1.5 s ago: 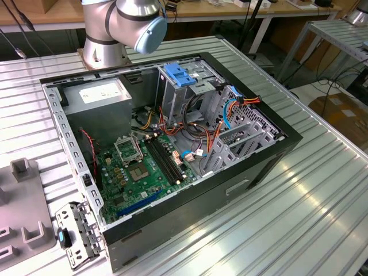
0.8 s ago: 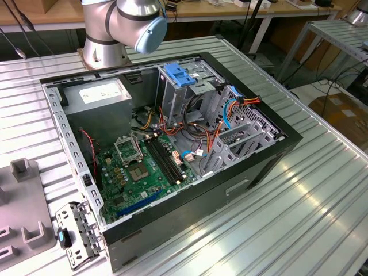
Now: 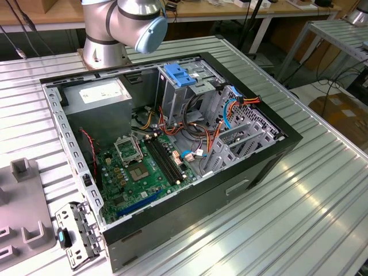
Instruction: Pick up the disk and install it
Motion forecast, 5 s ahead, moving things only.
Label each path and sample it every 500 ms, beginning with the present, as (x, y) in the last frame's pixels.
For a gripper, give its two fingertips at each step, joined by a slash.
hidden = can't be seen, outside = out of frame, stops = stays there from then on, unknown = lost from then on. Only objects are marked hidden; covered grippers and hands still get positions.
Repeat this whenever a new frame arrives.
hard disk in blue caddy: hidden hidden hidden hidden hidden hidden (5, 90) (7, 82) (9, 74) (11, 65) (14, 59)

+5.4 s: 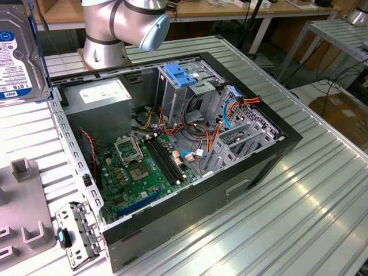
hard disk in blue caddy: (16, 57) (19, 57) (23, 58) (28, 58) (36, 57) (45, 57) (53, 55) (62, 54) (72, 53) (81, 52) (90, 51)
gripper: outside outside outside outside outside (8, 36)/(11, 48) (19, 35)/(22, 47) (30, 34)/(33, 45) (41, 34)/(45, 44) (53, 33)/(58, 43) (63, 32)/(68, 42)

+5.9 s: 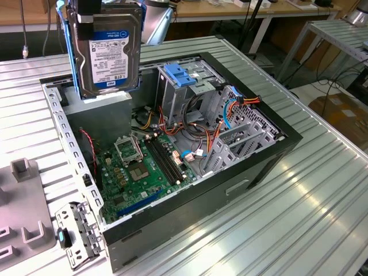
hard disk in blue caddy: (106, 50) (110, 51) (114, 51) (116, 51) (117, 52) (117, 52) (118, 53) (119, 55) (122, 57) (124, 59) (127, 60)
gripper: (83, 30)/(89, 40) (88, 31)/(94, 41) (93, 32)/(98, 42) (94, 32)/(100, 42) (95, 32)/(100, 42) (95, 32)/(101, 42) (96, 34)/(102, 43) (97, 35)/(103, 45) (99, 38)/(105, 48) (100, 40)/(107, 50) (102, 40)/(109, 50)

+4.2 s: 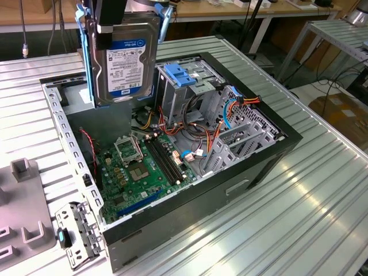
hard disk in blue caddy: (122, 58) (125, 59) (128, 60) (131, 61) (133, 63) (137, 66) (141, 65) (144, 65) (146, 66) (148, 67) (150, 68)
gripper: (99, 39)/(106, 49) (101, 40)/(107, 50) (105, 40)/(111, 50) (108, 40)/(115, 50) (111, 43)/(117, 54) (114, 45)/(121, 56) (120, 45)/(128, 55) (123, 45)/(131, 55) (125, 46)/(132, 56) (126, 47)/(134, 58) (129, 48)/(136, 59)

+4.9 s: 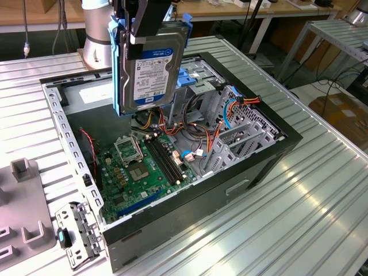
hard disk in blue caddy: (149, 68) (153, 67) (157, 67) (161, 67) (165, 66) (168, 69) (171, 72) (174, 76) (177, 79) (183, 81) (193, 81)
gripper: (128, 48)/(136, 59) (132, 48)/(140, 59) (137, 48)/(145, 58) (144, 47)/(152, 57) (147, 47)/(155, 57) (147, 47)/(155, 57) (147, 47)/(155, 57) (150, 50)/(158, 61) (156, 57)/(165, 68) (163, 64)/(172, 75) (177, 64)/(187, 75)

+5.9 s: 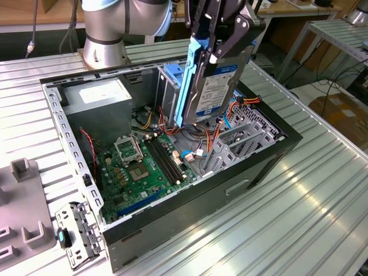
hard disk in blue caddy: (213, 81) (218, 87) (227, 92) (235, 91) (242, 92) (249, 95) (252, 98) (253, 100) (253, 103) (252, 105) (252, 106)
gripper: (199, 65)/(209, 75) (205, 71)/(215, 82) (214, 75)/(224, 86) (223, 74)/(234, 85) (233, 76)/(243, 86) (240, 79)/(250, 89) (245, 83)/(256, 93) (246, 86)/(257, 95) (245, 89)/(255, 98) stops

